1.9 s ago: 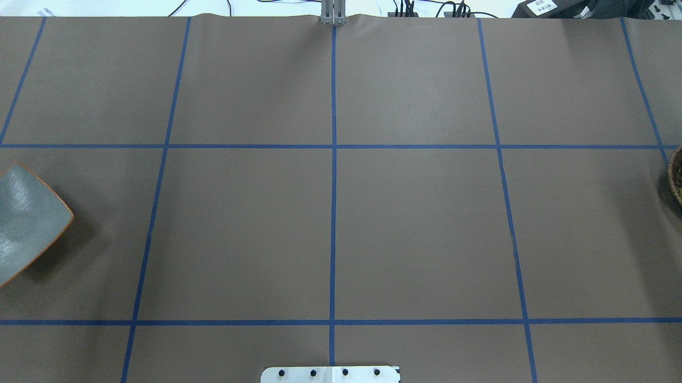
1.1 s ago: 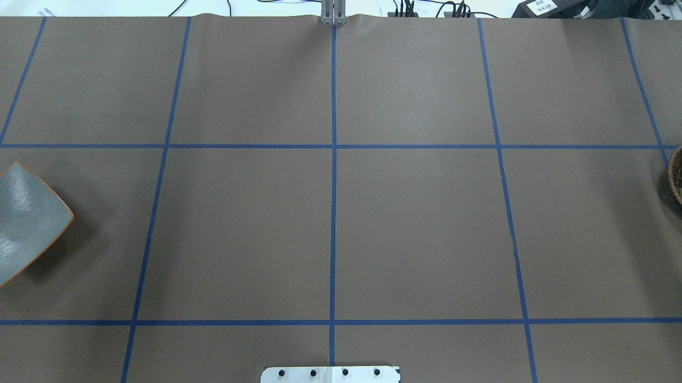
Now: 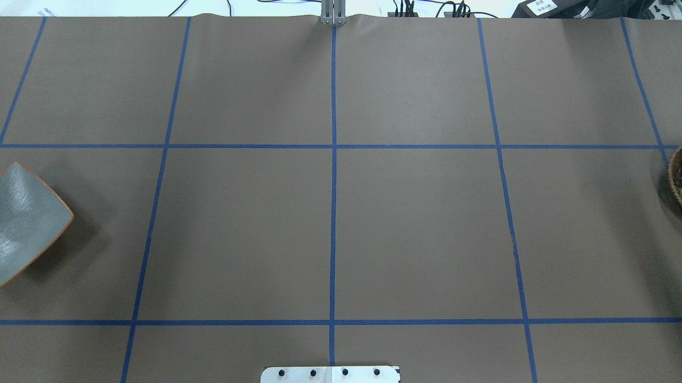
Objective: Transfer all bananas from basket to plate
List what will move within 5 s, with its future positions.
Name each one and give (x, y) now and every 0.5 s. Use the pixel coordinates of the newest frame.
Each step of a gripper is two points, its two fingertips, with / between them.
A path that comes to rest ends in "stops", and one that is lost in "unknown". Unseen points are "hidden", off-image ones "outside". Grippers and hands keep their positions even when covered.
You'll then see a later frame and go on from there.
robot's right gripper: outside outside outside outside outside outside outside outside outside outside (653, 79)/(675, 72)

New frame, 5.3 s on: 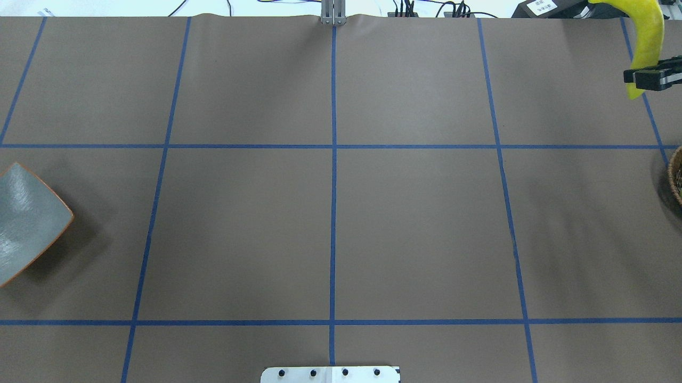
bright yellow banana: (645, 31) (581, 37) (491, 55) (398, 76) (358, 86) (327, 95) (318, 101) (315, 103) (315, 104) (309, 106) (298, 109)
robot's left gripper: outside (30, 37)/(57, 46) (141, 50)/(170, 44) (222, 62)/(258, 49) (271, 77)/(308, 57) (288, 80)/(323, 47) (299, 86)/(331, 55) (309, 82)/(330, 62) (314, 78)/(328, 65) stops
robot's right gripper: (621, 77)/(641, 69) (562, 80)/(581, 74) (480, 100)/(498, 94) (387, 119)/(408, 113) (333, 136)/(356, 132) (315, 147)/(339, 143) (304, 148)/(329, 143) (300, 148)/(325, 143) (299, 147)/(324, 143) (284, 157)/(335, 148) (313, 147)/(363, 139)

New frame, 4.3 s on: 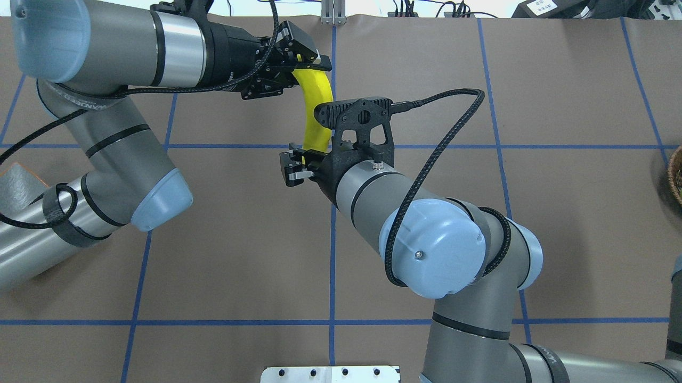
bright yellow banana: (314, 104) (303, 108) (291, 111) (259, 119) (156, 144) (59, 169) hidden hidden hidden (5, 214) (19, 217)
robot's left gripper: (315, 78)/(329, 65) (313, 79)/(327, 65) (302, 81)/(316, 69) (265, 90)/(278, 79) (174, 114)/(185, 105) (62, 142)/(74, 137) outside/(11, 165) outside outside/(7, 191) outside/(17, 199) outside/(24, 199)
robot's right gripper: (293, 149)/(328, 143) (290, 158)/(342, 149) (363, 122)/(409, 115) (434, 83)/(478, 76) (519, 65)/(559, 53) (614, 73)/(651, 53) (647, 79)/outside stops

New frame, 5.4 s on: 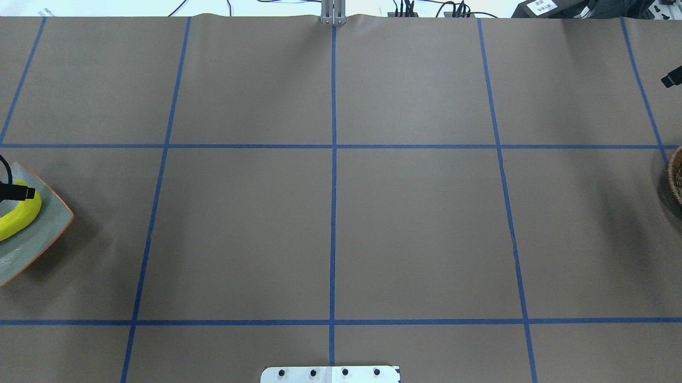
robot's right gripper: (662, 85)/outside outside outside outside outside outside outside outside outside outside outside

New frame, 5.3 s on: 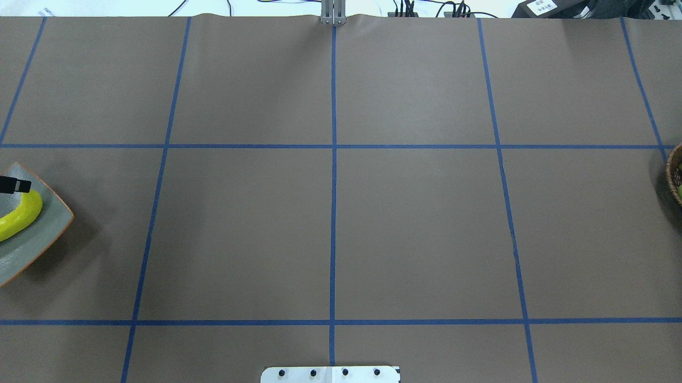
golden yellow banana: hidden hidden hidden (620, 50) (556, 66) (462, 90) (390, 114) (346, 132) (313, 145) (309, 147) (308, 147)
robot's left gripper: outside/(29, 187) outside/(34, 183) (33, 145)/(69, 151) (115, 96)/(147, 94) (199, 90)/(232, 79) (246, 95)/(281, 81) (264, 83)/(297, 60) (280, 92)/(312, 65) (287, 102)/(320, 75) (295, 109)/(323, 86) (305, 121)/(332, 102)
robot's right gripper: outside outside outside (636, 68)/(654, 61) (543, 75)/(562, 70) (448, 104)/(468, 100) (375, 137)/(396, 134) (326, 157)/(349, 153) (301, 170)/(324, 165) (295, 169)/(319, 164) (294, 169)/(318, 164)

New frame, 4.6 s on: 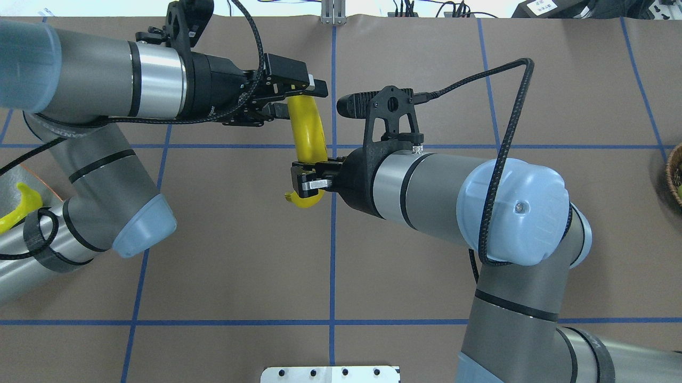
golden yellow banana: (308, 147) (308, 147) (307, 148) (307, 148) (306, 149) (289, 154) (235, 167) (146, 190) (53, 219) hidden hidden
robot's left gripper: (297, 111)/(325, 90) (305, 122)/(332, 103) (314, 119)/(329, 109) (315, 120)/(329, 110) (313, 119)/(327, 109) (302, 121)/(316, 111) (252, 143)/(264, 134) (153, 163)/(165, 156) (67, 195)/(80, 192) (12, 197)/(30, 195) outside/(6, 193)
robot's right gripper: (295, 169)/(319, 164) (294, 169)/(318, 164) (293, 169)/(317, 163) (291, 168)/(320, 162) (289, 165)/(340, 154) (359, 125)/(404, 120) (460, 81)/(500, 75) (574, 83)/(612, 67) (659, 97)/outside outside outside

